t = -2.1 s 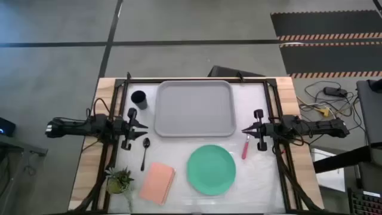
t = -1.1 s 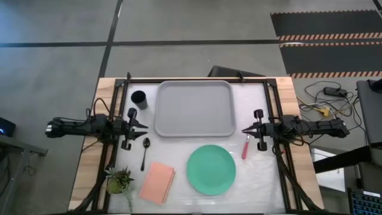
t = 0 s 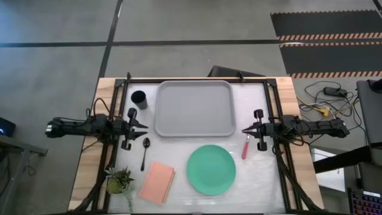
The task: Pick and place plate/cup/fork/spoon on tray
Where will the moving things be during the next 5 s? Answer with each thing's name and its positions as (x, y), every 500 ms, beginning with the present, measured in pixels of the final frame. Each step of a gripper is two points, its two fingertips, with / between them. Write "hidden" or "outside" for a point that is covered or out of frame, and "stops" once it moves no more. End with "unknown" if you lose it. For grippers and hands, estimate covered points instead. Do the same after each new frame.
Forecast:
robot's left gripper: (148, 129)/(147, 132) (147, 128)/(147, 132) (126, 116)/(124, 120) (124, 115)/(122, 119) (140, 114)/(139, 117) (150, 111)/(150, 114) (148, 109)/(148, 112) (145, 108)/(145, 111) stops
robot's right gripper: (240, 133)/(240, 133) (240, 133)/(240, 133) (245, 127)/(245, 127) (241, 124)/(241, 124) (237, 119)/(237, 119) (221, 124)/(221, 124) (209, 142)/(209, 142) (202, 152)/(202, 152) (198, 149)/(198, 149) (200, 150)/(199, 144) (202, 149)/(202, 143)

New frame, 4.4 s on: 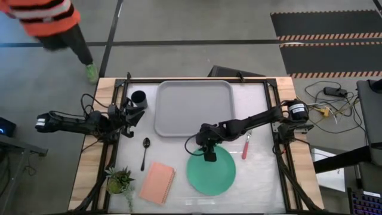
green plate: (211, 170) (211, 170) (211, 170) (210, 170) (208, 172) (206, 170) (203, 163) (198, 149) (190, 126) (185, 110) (183, 107)
robot's right gripper: (199, 150)/(198, 145) (202, 149)/(201, 143) (203, 150)/(203, 144) (204, 150)/(204, 145) (204, 149)/(204, 148) (205, 148)/(205, 148) (203, 142)/(203, 142) (196, 127)/(196, 127) (197, 100)/(197, 100) (198, 92)/(198, 92) (197, 91)/(197, 91)

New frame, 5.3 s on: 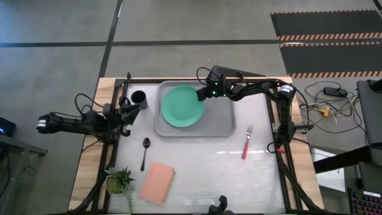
robot's left gripper: (140, 105)/(140, 108) (139, 105)/(139, 108) (139, 105)/(139, 108) (140, 104)/(140, 107) (142, 102)/(142, 105) (145, 104)/(145, 106) (150, 106)/(151, 109) (143, 99)/(144, 101) (140, 97)/(141, 100) stops
robot's right gripper: (196, 91)/(196, 91) (197, 92)/(198, 92) (195, 92)/(198, 90) (198, 95)/(200, 92) (209, 127)/(209, 122) (222, 130)/(222, 126) (225, 130)/(225, 127) (237, 148)/(238, 146) (252, 148)/(255, 147) (245, 145)/(253, 143) (244, 143)/(252, 142)

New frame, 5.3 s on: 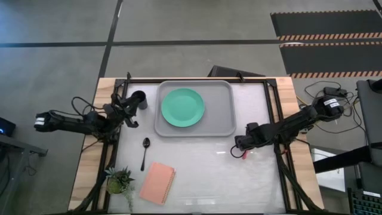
fork with pink handle: (247, 142) (251, 142) (250, 140) (238, 130) (219, 115) (219, 110) (223, 110) stops
robot's right gripper: (245, 143)/(252, 142) (249, 142)/(250, 142) (253, 140)/(253, 140) (238, 134)/(239, 134) (219, 113)/(220, 113) (219, 110)/(220, 110) (222, 110)/(223, 110) (223, 112)/(224, 112) (222, 112)/(224, 112) (218, 109)/(224, 108) (212, 127)/(216, 123)

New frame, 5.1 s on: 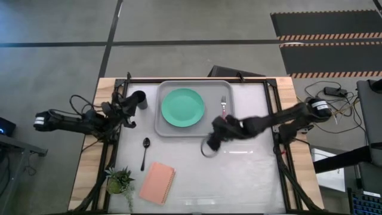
black spoon: (144, 153) (144, 153) (144, 153) (144, 153) (144, 153) (146, 152) (148, 150) (151, 149) (163, 143) (174, 138) (184, 130)
robot's left gripper: (137, 95)/(139, 98) (159, 105)/(161, 108) (147, 133)/(149, 135) (146, 137)/(149, 140) (145, 137)/(149, 142) (146, 138)/(150, 142) (148, 139)/(148, 139) (150, 135)/(150, 135) (156, 126)/(156, 126) (168, 123)/(168, 123) (176, 115)/(176, 115)
robot's right gripper: (209, 133)/(212, 129) (209, 144)/(210, 140) (215, 142)/(216, 138) (215, 141)/(216, 137) (215, 141)/(216, 138) (215, 141)/(216, 138) (215, 141)/(216, 138) (215, 141)/(216, 138) (215, 141)/(216, 138) (209, 142)/(211, 135) (195, 136)/(198, 129)

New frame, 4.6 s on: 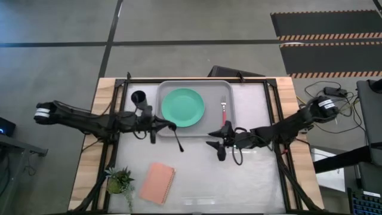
black spoon: (177, 137) (186, 128) (190, 126) (191, 126) (192, 126) (192, 127) (192, 127) (191, 127) (195, 123) (201, 114) (208, 111)
robot's left gripper: (170, 121)/(170, 121) (178, 115)/(178, 115) (181, 113)/(181, 113) (181, 112)/(181, 112) (182, 114)/(182, 114) (182, 115)/(182, 115) (182, 115)/(182, 115) (182, 114)/(182, 115) (179, 110)/(182, 115) (169, 101)/(172, 106) (162, 101)/(165, 106)
robot's right gripper: (206, 142)/(208, 135) (193, 134)/(197, 127) (188, 130)/(192, 124) (191, 126)/(192, 125) (191, 126)/(191, 125) (190, 124)/(192, 122) (190, 125)/(190, 125) (189, 125)/(189, 125) (191, 123)/(191, 123) (199, 116)/(199, 116) (208, 110)/(208, 110)

